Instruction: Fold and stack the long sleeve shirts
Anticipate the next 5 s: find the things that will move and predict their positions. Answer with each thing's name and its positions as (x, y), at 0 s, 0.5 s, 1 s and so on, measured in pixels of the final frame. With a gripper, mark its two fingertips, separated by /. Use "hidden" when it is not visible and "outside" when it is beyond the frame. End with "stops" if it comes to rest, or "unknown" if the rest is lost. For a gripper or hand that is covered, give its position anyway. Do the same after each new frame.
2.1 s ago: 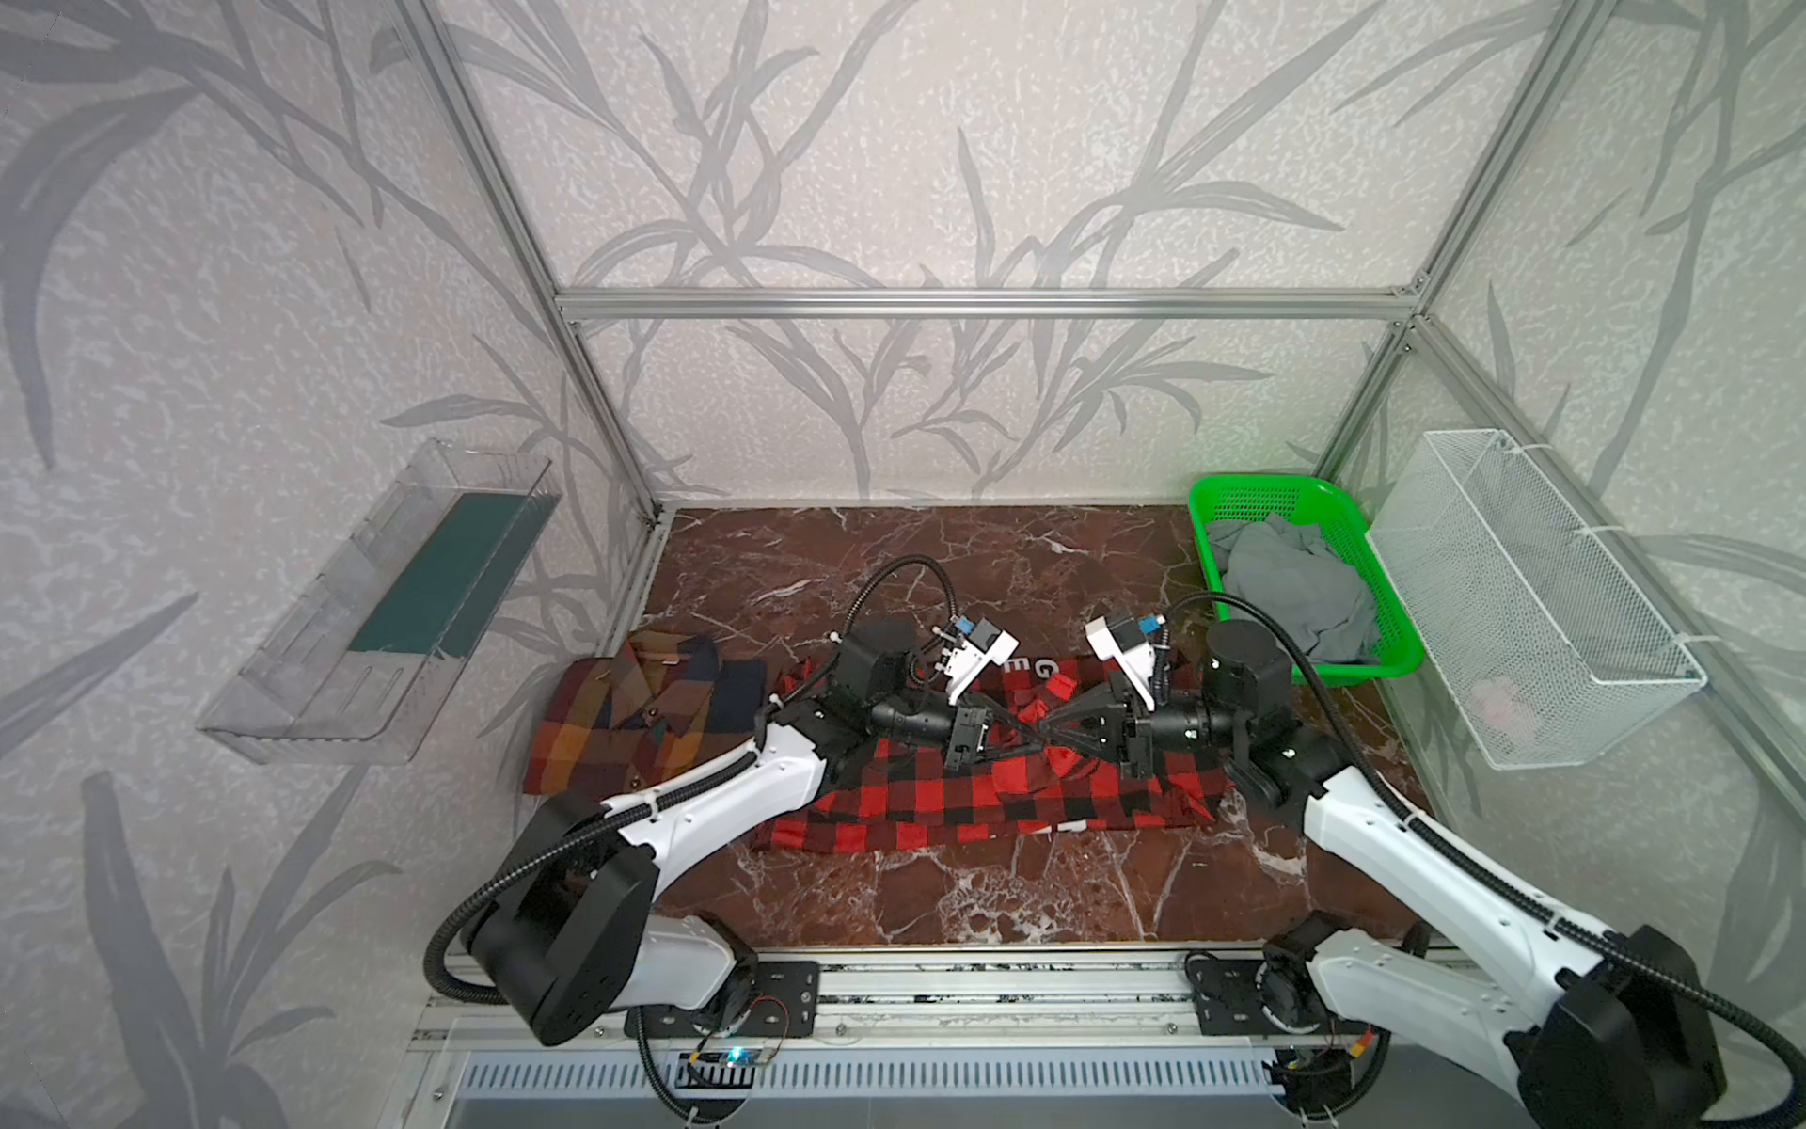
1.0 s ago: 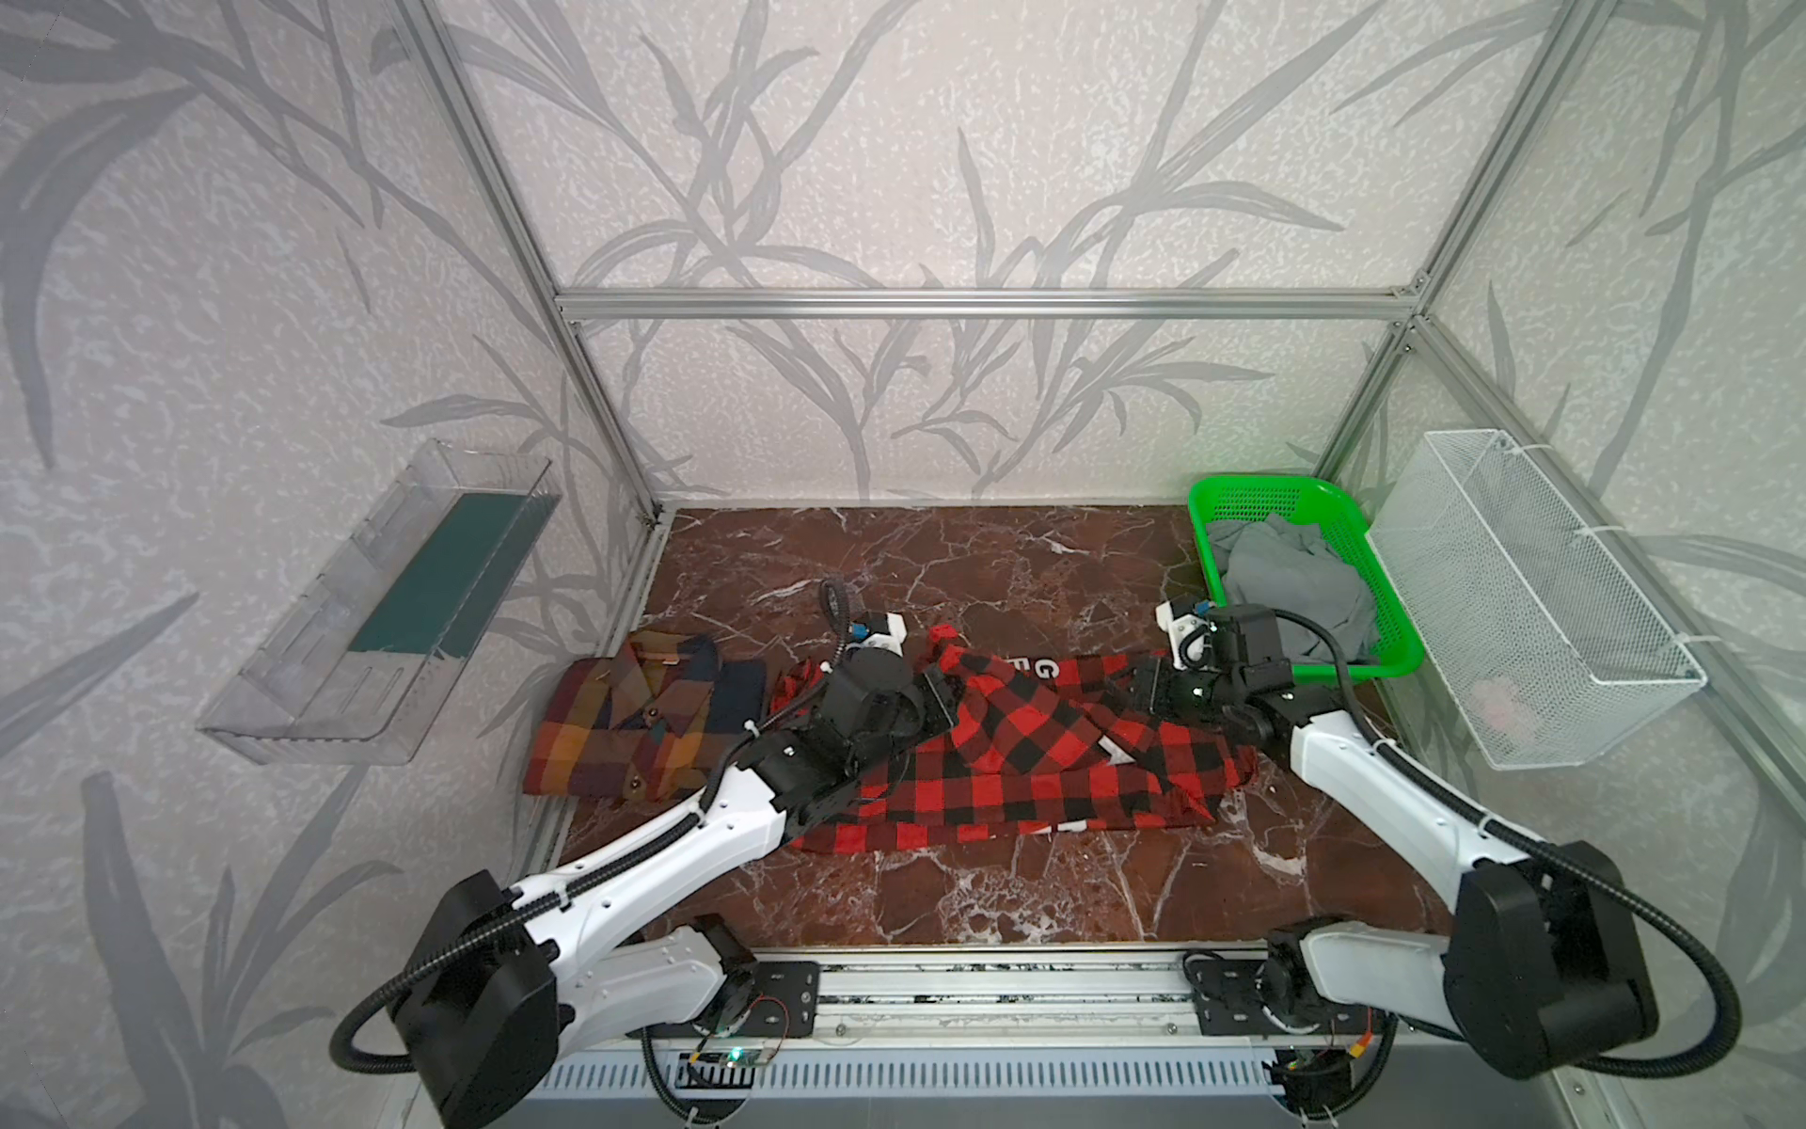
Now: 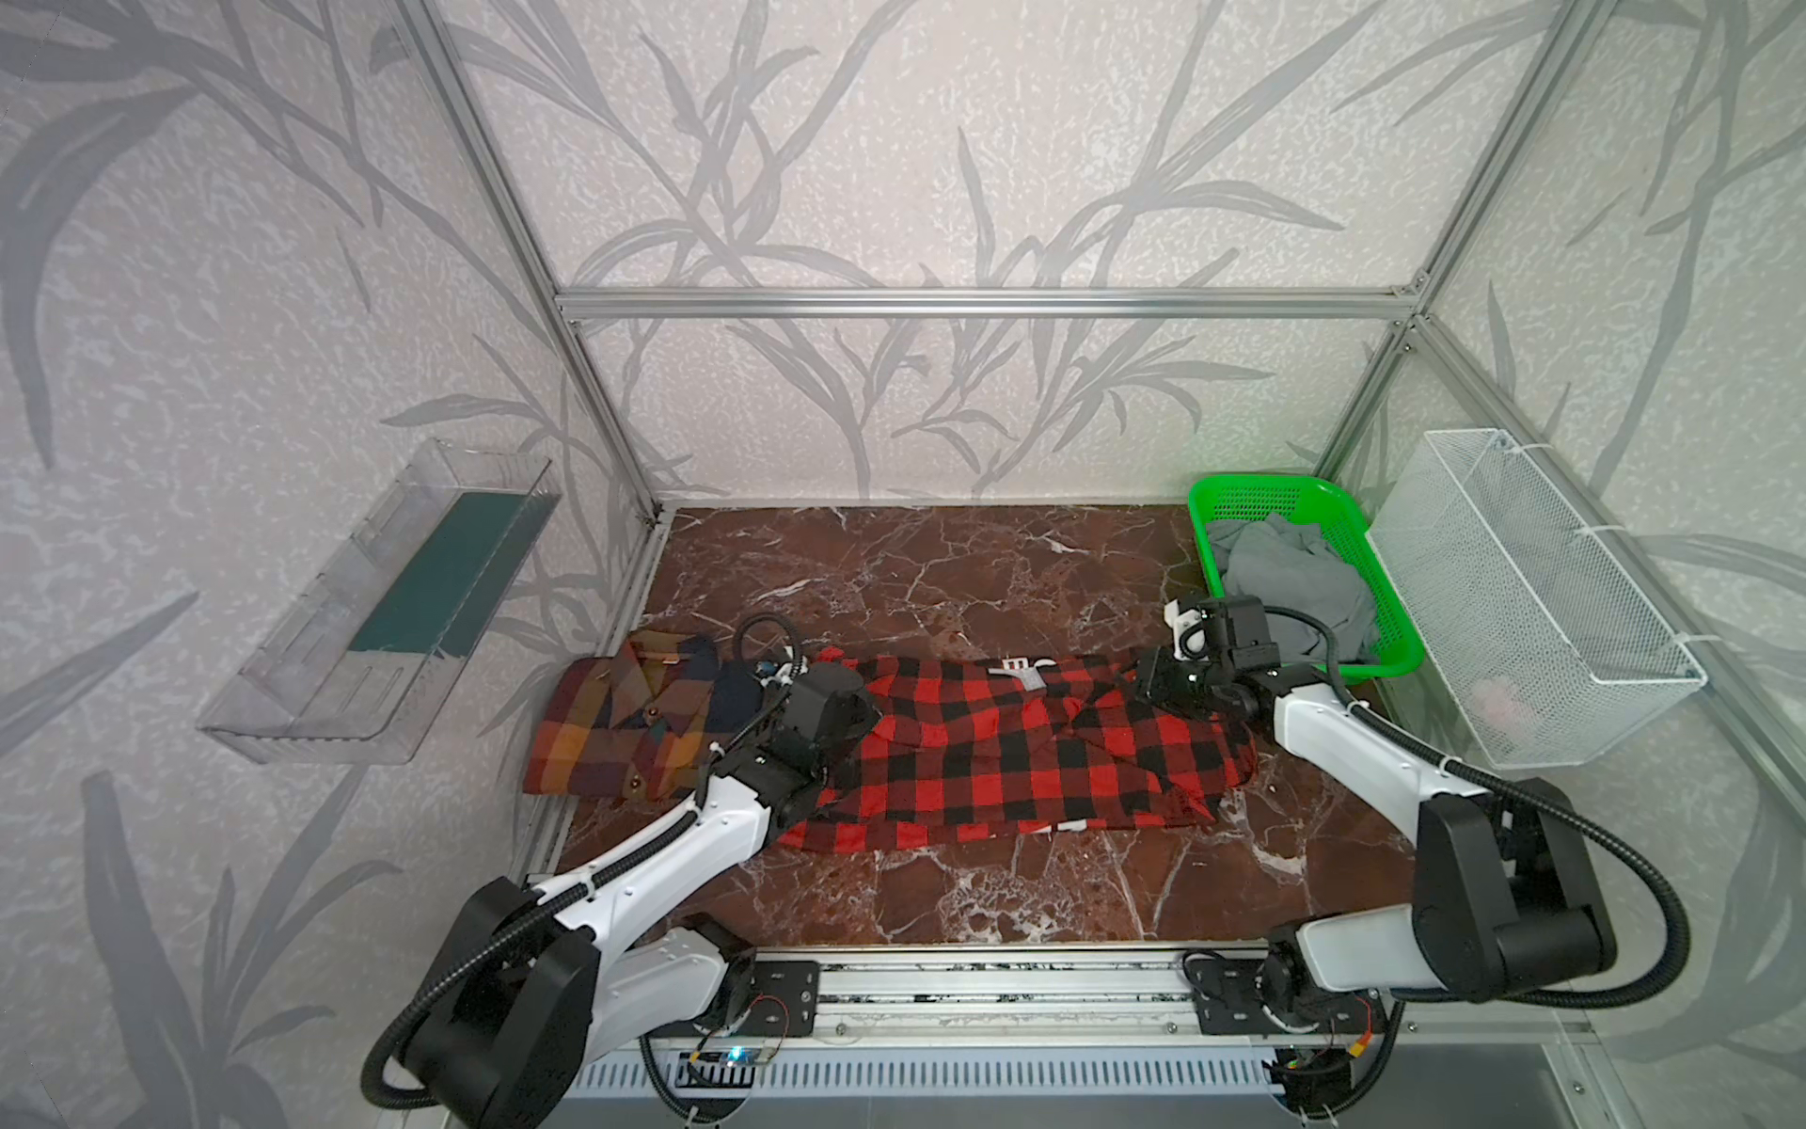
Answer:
left gripper: (875, 711)/(872, 723) (866, 731)/(861, 742) (862, 738)/(856, 752) (850, 699)/(855, 718) (791, 686)/(804, 701) (792, 708)/(804, 720) (812, 735)/(822, 744) (831, 762)/(840, 768) (869, 827)/(879, 833) (897, 858)/(923, 864) (893, 832)/(896, 850)
right gripper: (1140, 686)/(1143, 700) (1118, 658)/(1123, 672) (1118, 669)/(1123, 684) (1052, 668)/(1060, 688) (974, 693)/(988, 713) (997, 709)/(1010, 725) (1044, 720)/(1057, 732) (1091, 732)/(1103, 738) (1062, 659)/(1074, 665) (1033, 618)/(1050, 629) (1037, 693)/(1048, 708)

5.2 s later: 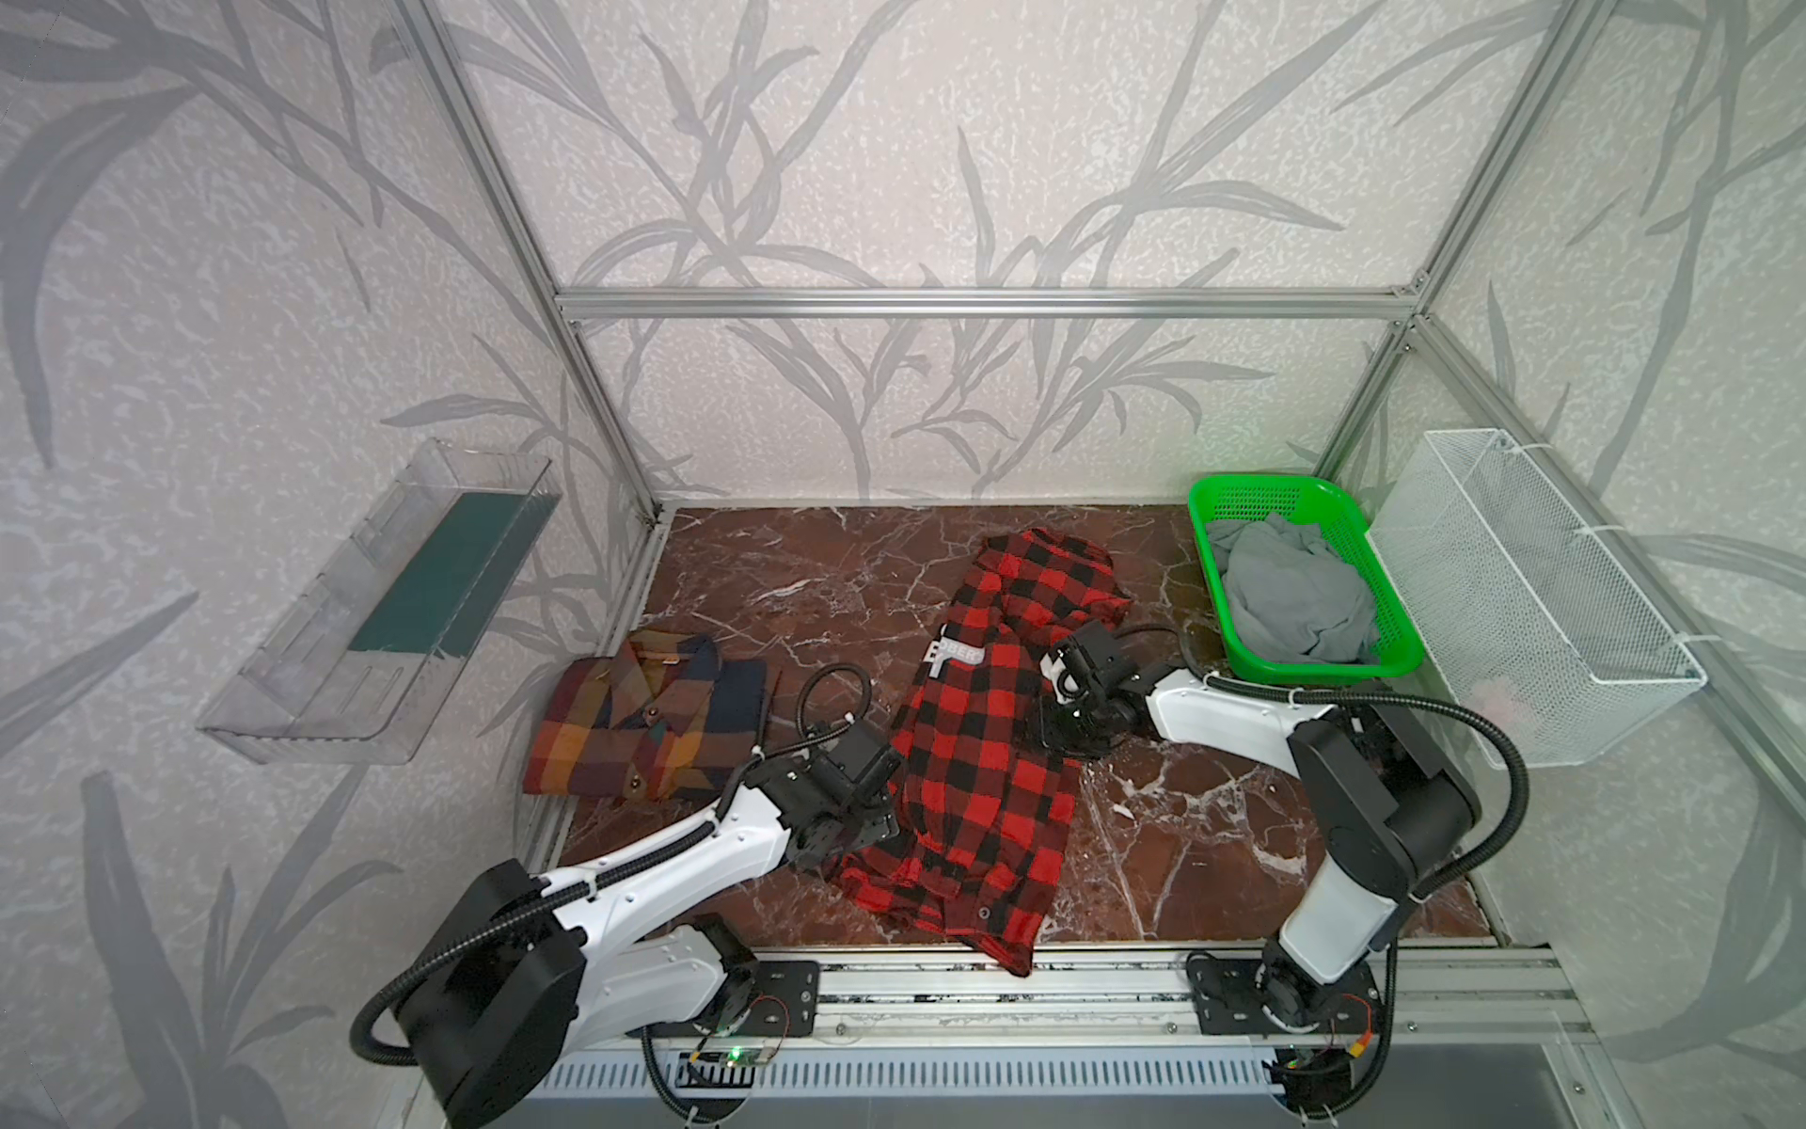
red and black plaid shirt: (996, 748) (1013, 703) stops
left gripper: (892, 821)/(886, 844) (959, 824)/(954, 844) (954, 827)/(951, 858) (954, 833)/(948, 862) (954, 838)/(945, 867) (965, 831)/(959, 862) (975, 828)/(970, 859) (966, 831)/(961, 862) (948, 858)/(943, 892) (956, 858)/(951, 892) (980, 845)/(975, 881)
right gripper: (1038, 723)/(1047, 739) (1050, 641)/(1058, 655) (1055, 511)/(1064, 533) (1057, 528)/(1065, 549) (1058, 545)/(1067, 564) (1051, 521)/(1060, 543) (1044, 524)/(1054, 547) (1037, 526)/(1048, 548) (1058, 577)/(1066, 602) (1093, 756)/(1098, 787) (1100, 823)/(1103, 854)

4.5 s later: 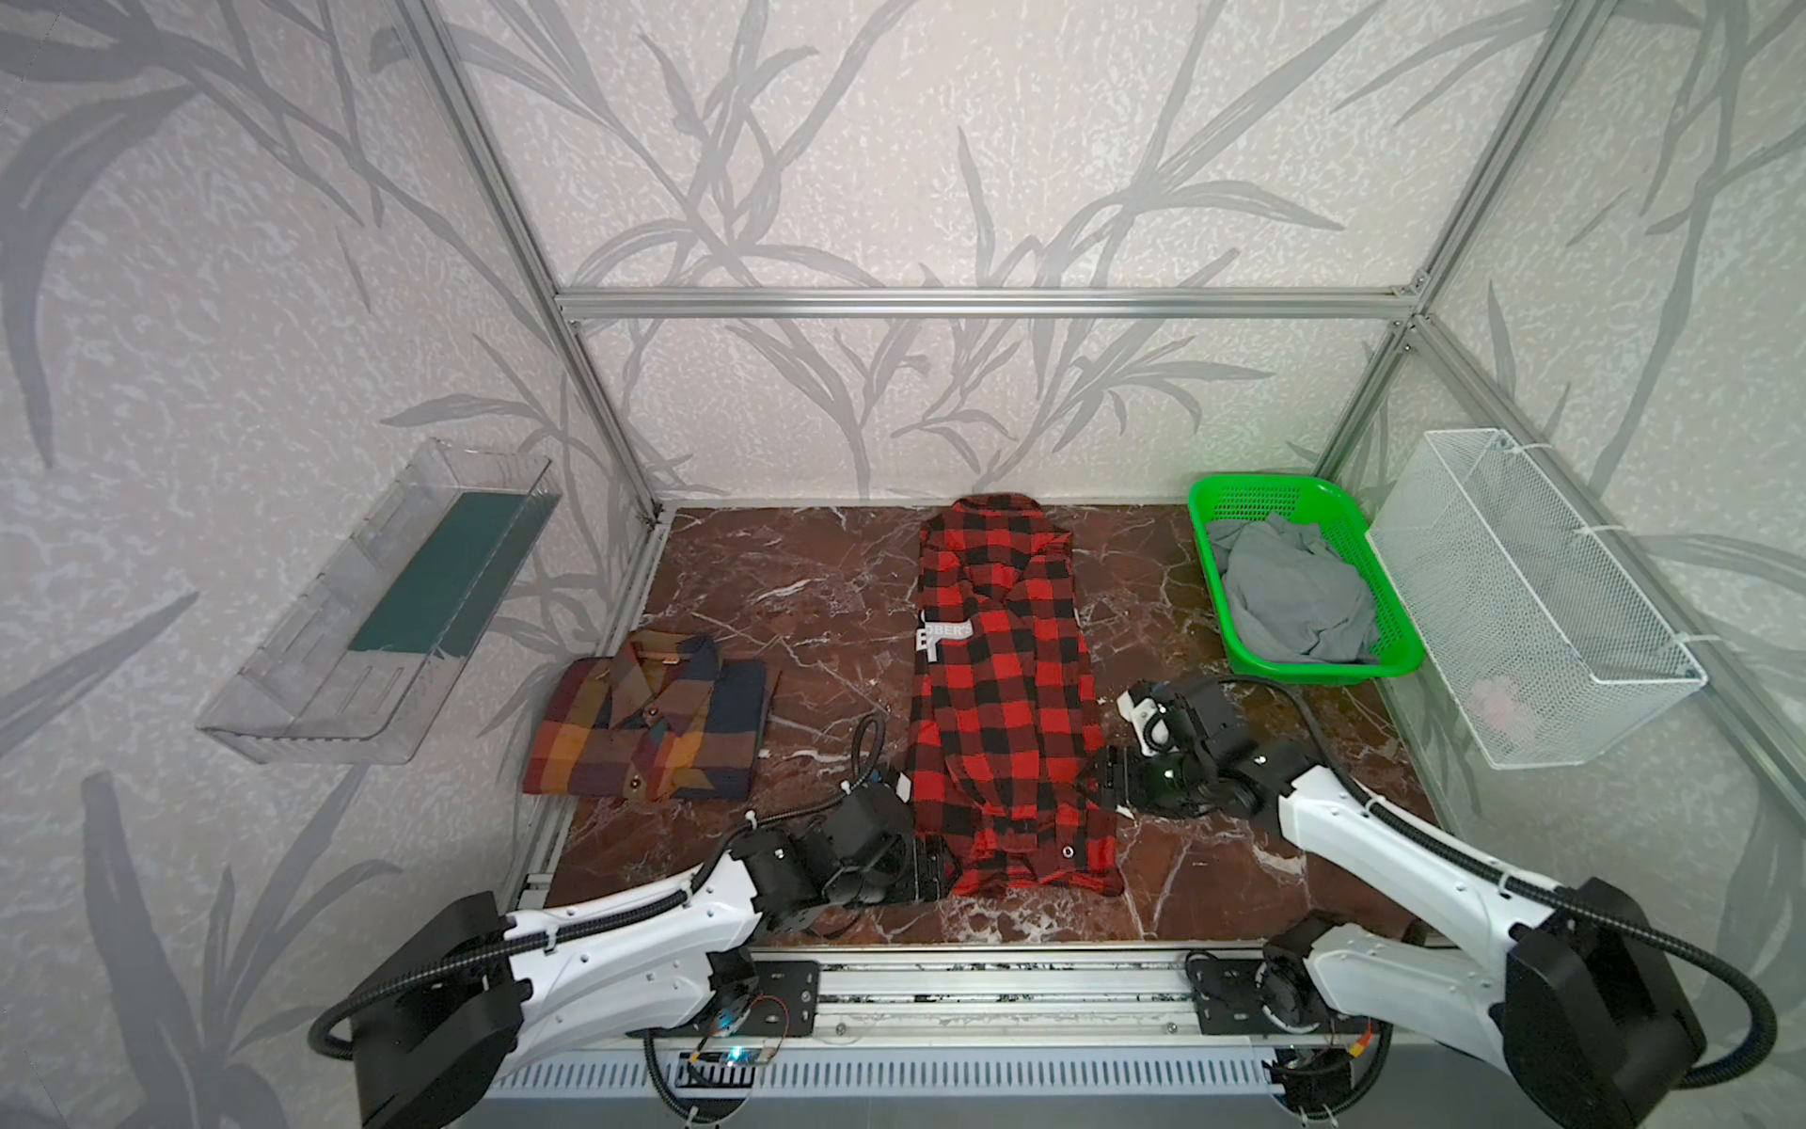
red and black plaid shirt: (1013, 703) (1013, 703) (1013, 703) (1013, 703) (1012, 703) (1010, 706) (1007, 702) (1007, 687) (1005, 657) (1005, 641) (1004, 641)
left gripper: (957, 858)/(951, 892) (982, 844)/(976, 881) (1010, 841)/(1007, 867) (1001, 847)/(998, 860) (992, 851)/(989, 859) (975, 855)/(972, 863) (969, 848)/(967, 856) (965, 829)/(962, 837) (965, 768)/(962, 776) (962, 728)/(956, 736) (958, 696)/(953, 705)
right gripper: (1095, 768)/(1101, 799) (1101, 827)/(1103, 858) (1075, 833)/(1078, 858) (1082, 839)/(1084, 855) (1086, 844)/(1086, 853) (1086, 846)/(1086, 854) (1086, 832)/(1086, 841) (1083, 798)/(1083, 807) (1081, 751)/(1081, 760) (1081, 718)/(1081, 726) (1082, 698)/(1082, 706)

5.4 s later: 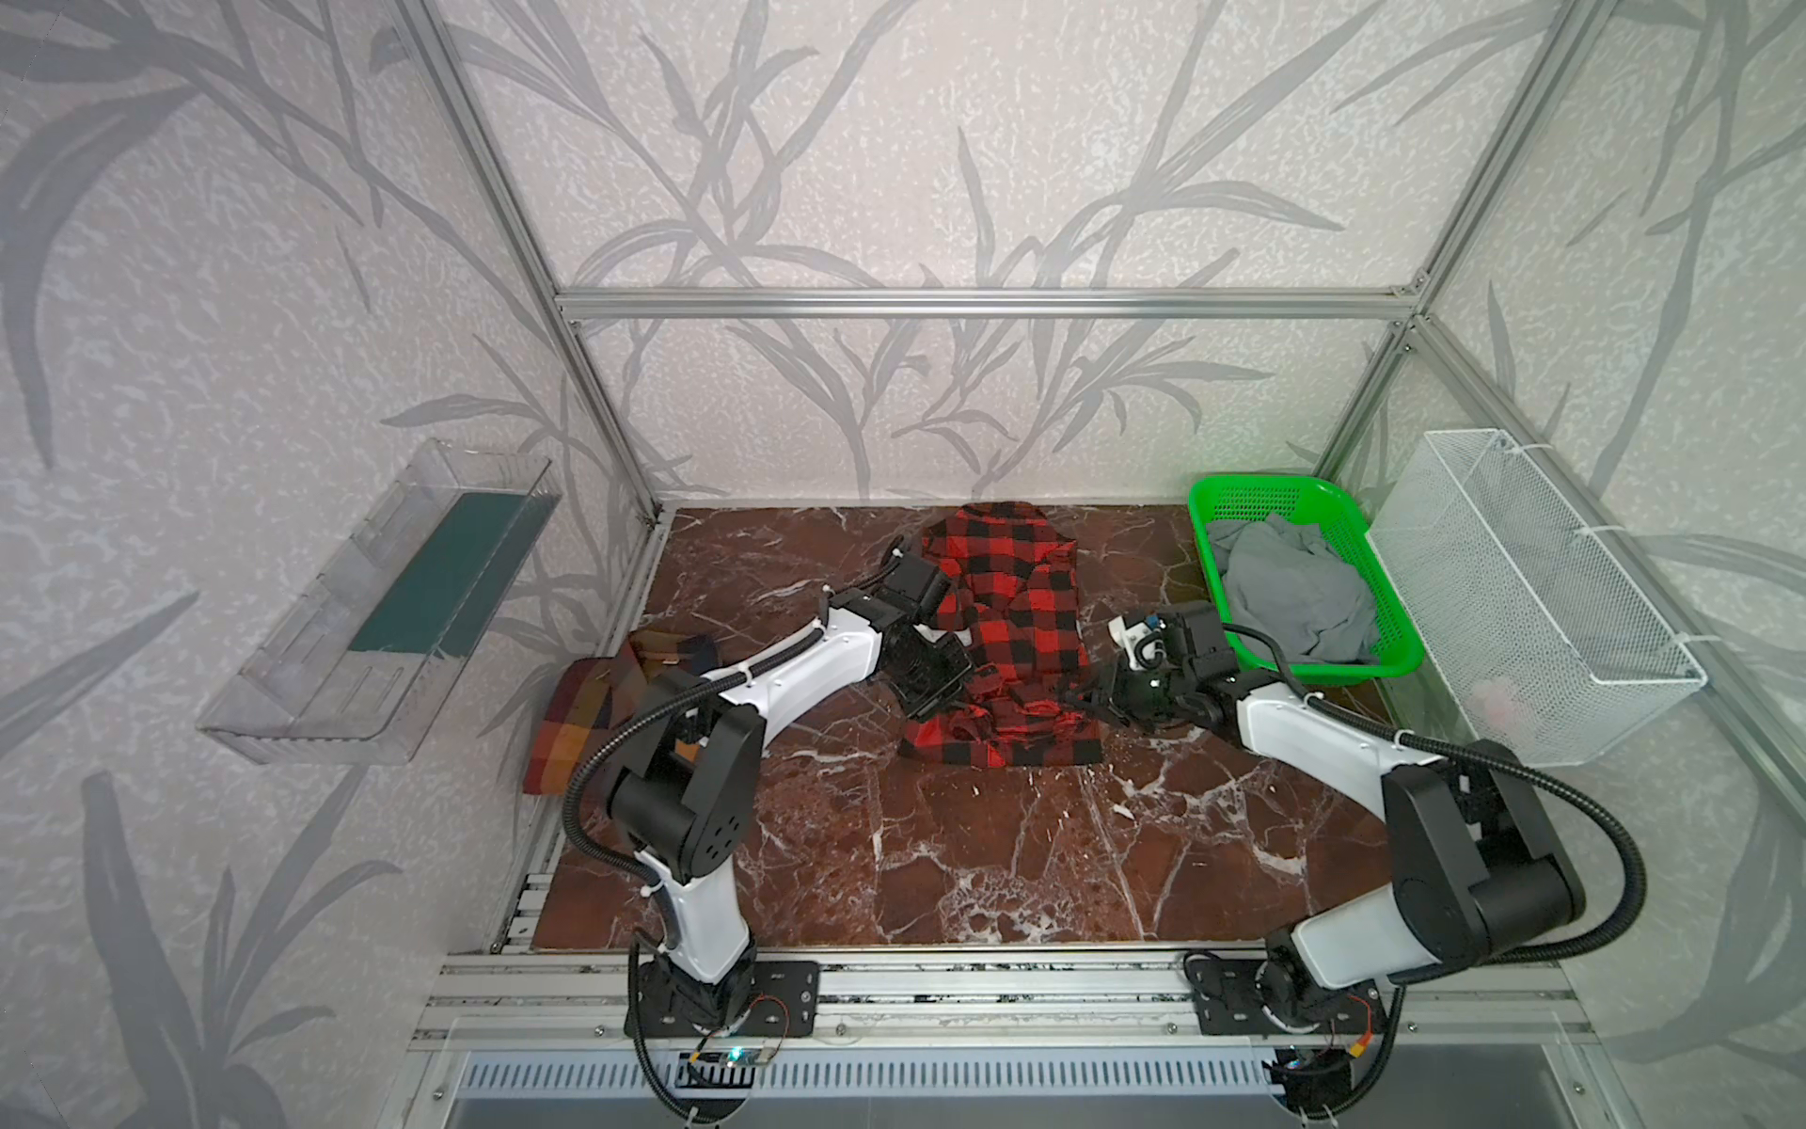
left gripper: (957, 686)/(951, 694) (959, 677)/(948, 692) (967, 660)/(938, 692) (968, 639)/(925, 685) (957, 653)/(911, 701) (961, 686)/(925, 720) (983, 668)/(954, 699) (990, 621)/(959, 655) (934, 625)/(911, 655) stops
right gripper: (1081, 694)/(1081, 703) (1078, 686)/(1081, 697) (1085, 668)/(1091, 690) (1080, 641)/(1085, 665) (1089, 647)/(1095, 674) (1071, 704)/(1079, 728) (1023, 668)/(1031, 691) (1016, 627)/(1024, 649) (998, 633)/(1006, 655) (986, 642)/(995, 662) (991, 660)/(999, 674)

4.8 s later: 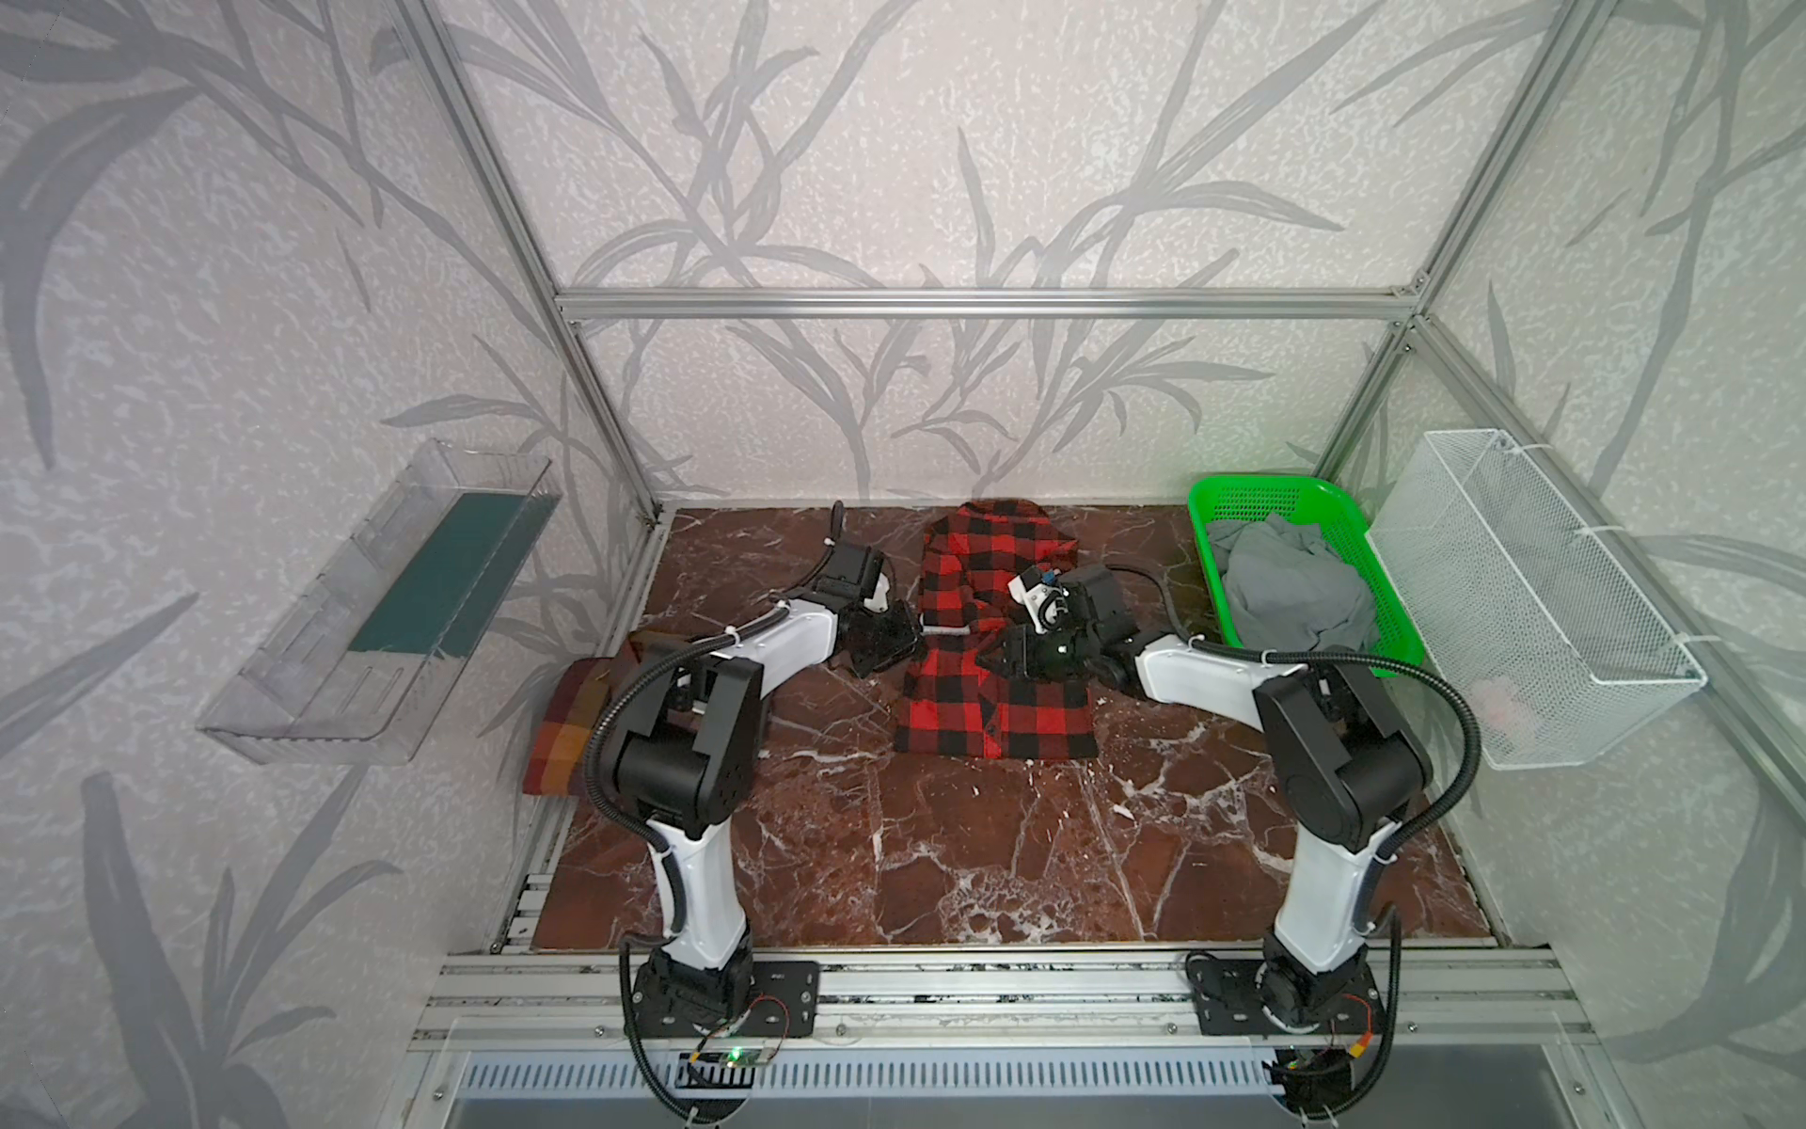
red and black plaid shirt: (999, 635) (999, 631) (999, 625) (988, 658) (974, 706) (965, 734) (967, 736) (969, 738) (978, 738) (1014, 731) (1039, 730)
left gripper: (923, 629)/(909, 652) (925, 622)/(916, 637) (923, 602)/(913, 618) (911, 605)/(895, 626) (895, 618)/(872, 644) (852, 663)/(844, 694) (847, 673)/(839, 704) (845, 680)/(837, 711) (846, 688)/(837, 719) (857, 699)/(849, 730) (855, 702)/(849, 734)
right gripper: (982, 649)/(990, 666) (1006, 670)/(1013, 682) (1017, 675)/(1023, 686) (982, 730)/(986, 742) (931, 804)/(934, 819) (906, 692)/(911, 717) (914, 679)/(919, 701) (922, 681)/(927, 699) (937, 683)/(943, 697) (982, 686)/(987, 697) (998, 696)/(1004, 707)

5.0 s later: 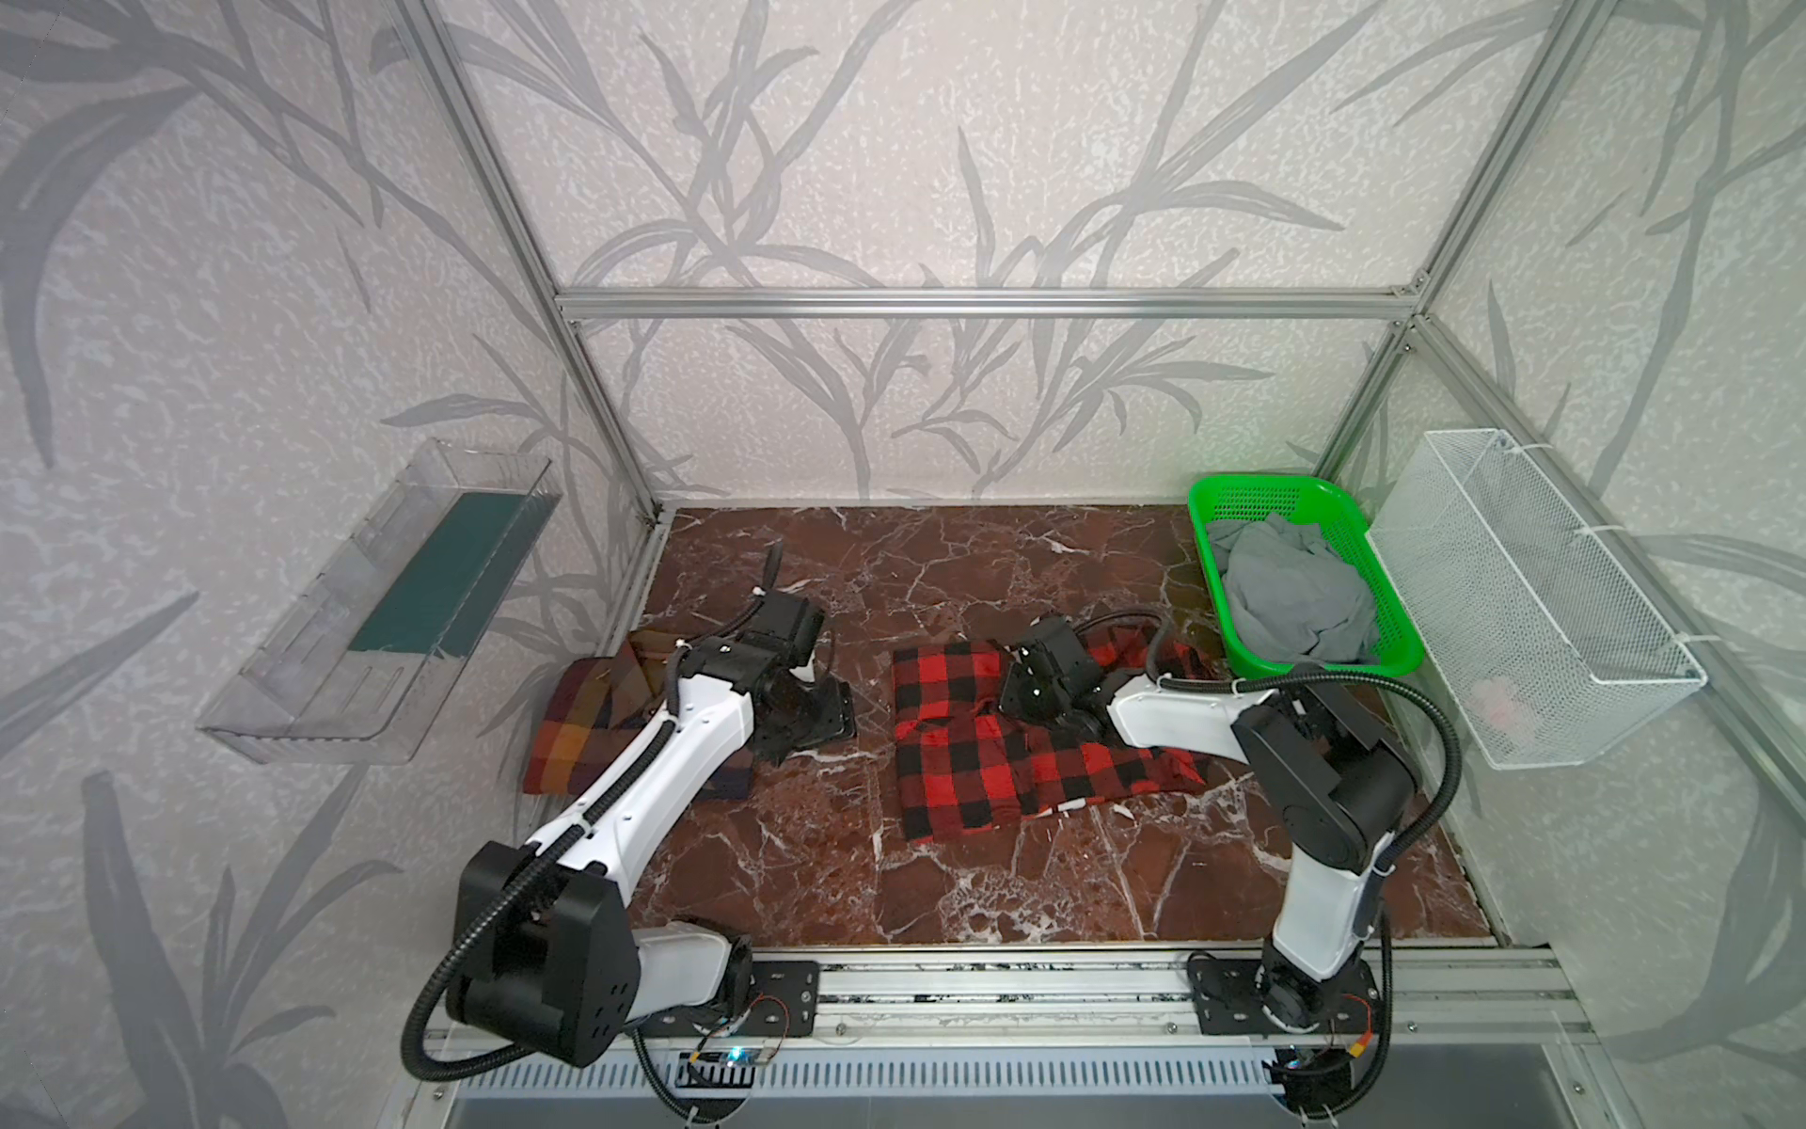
red and black plaid shirt: (1038, 731) (1037, 733) (1039, 731) (1041, 728) (1041, 728) (1039, 730) (1023, 732) (970, 736) (920, 741) (893, 735) (880, 723)
left gripper: (855, 703)/(849, 734) (879, 705)/(872, 738) (910, 721)/(901, 753) (935, 723)/(927, 752) (951, 707)/(945, 732) (942, 715)/(936, 733) (914, 728)/(909, 741) (870, 720)/(863, 730) (843, 698)/(835, 707) (867, 670)/(858, 679) (903, 646)/(895, 655)
right gripper: (996, 697)/(1002, 708) (994, 688)/(1000, 705) (1005, 698)/(1011, 715) (1016, 711)/(1021, 725) (1016, 711)/(1021, 725) (1015, 714)/(1020, 728) (1018, 714)/(1024, 730) (1054, 704)/(1059, 725) (1087, 710)/(1094, 730) (1060, 721)/(1067, 739) (1016, 708)/(1021, 728)

